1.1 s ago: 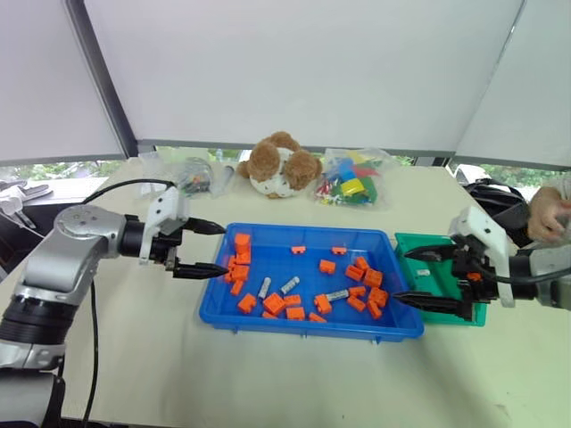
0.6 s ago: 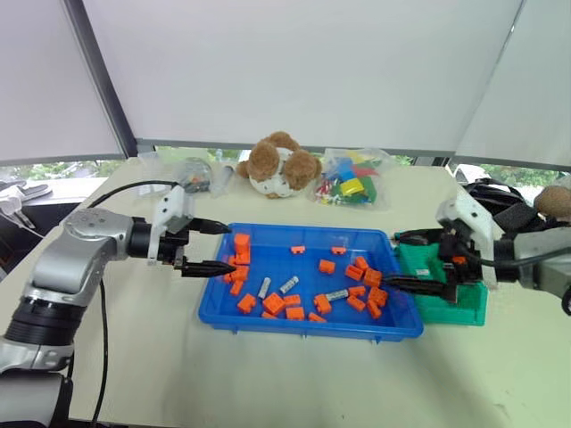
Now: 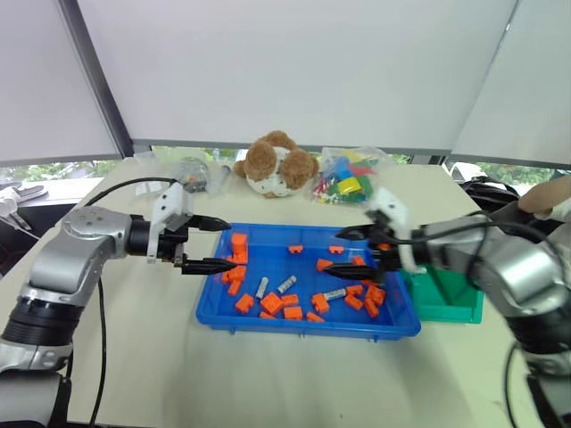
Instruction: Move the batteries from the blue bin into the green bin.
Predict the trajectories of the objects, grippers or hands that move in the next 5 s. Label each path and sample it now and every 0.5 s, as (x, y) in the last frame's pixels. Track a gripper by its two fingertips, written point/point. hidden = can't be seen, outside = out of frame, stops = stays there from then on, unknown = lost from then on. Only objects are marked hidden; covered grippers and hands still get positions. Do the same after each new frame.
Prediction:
silver battery: (264, 287) (264, 287) (264, 287) (265, 282) (308, 257) (434, 246) (426, 282) stops
large orange brick: (274, 304) (276, 305) (283, 307) (284, 306) (287, 301) (284, 301) (286, 301) (285, 302) (287, 302) (293, 302) (299, 302)
left gripper: (231, 226)/(237, 265) (227, 234)/(231, 274) (228, 239)/(231, 281) (229, 238)/(232, 280) (231, 239)/(235, 281) (236, 242)/(240, 284) stops
right gripper: (335, 235)/(321, 269) (266, 261)/(252, 292) (263, 269)/(254, 300) (264, 269)/(255, 297) (309, 251)/(298, 267) (438, 234)/(418, 249) (431, 233)/(405, 255) (349, 233)/(330, 262) (291, 257)/(275, 289) (276, 270)/(269, 300) (285, 268)/(277, 292)

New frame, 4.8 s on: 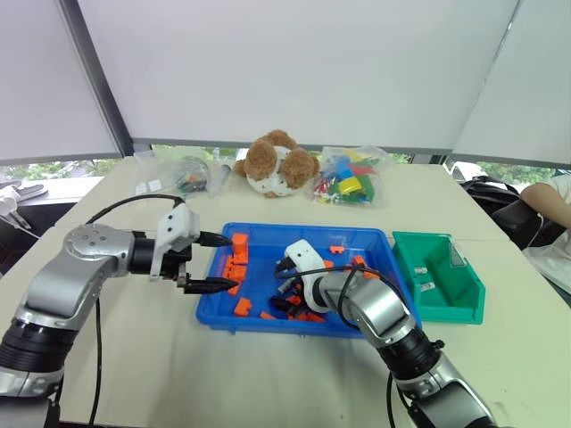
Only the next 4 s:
silver battery: (427, 286) (427, 286) (423, 284) (428, 299) hidden hidden hidden hidden hidden
silver battery: (286, 284) (303, 267) (440, 245) (439, 298) (444, 305) stops
silver battery: hidden hidden (331, 293) (331, 293) (337, 294) (336, 293) (353, 267) (369, 240) (408, 221)
large orange brick: (294, 302) (306, 300) (302, 300) (302, 300) (308, 300) stops
left gripper: (232, 242)/(239, 284) (233, 245)/(237, 289) (245, 231)/(249, 272) (247, 232)/(250, 272) (248, 232)/(252, 272) (250, 235)/(252, 277) (249, 237)/(252, 280) stops
right gripper: (275, 271)/(269, 301) (301, 263)/(291, 278) (441, 243)/(423, 252) (443, 237)/(416, 260) (368, 257)/(351, 289) (345, 254)/(346, 292) (359, 241)/(359, 268) (372, 227)/(371, 243) (411, 218)/(408, 226)

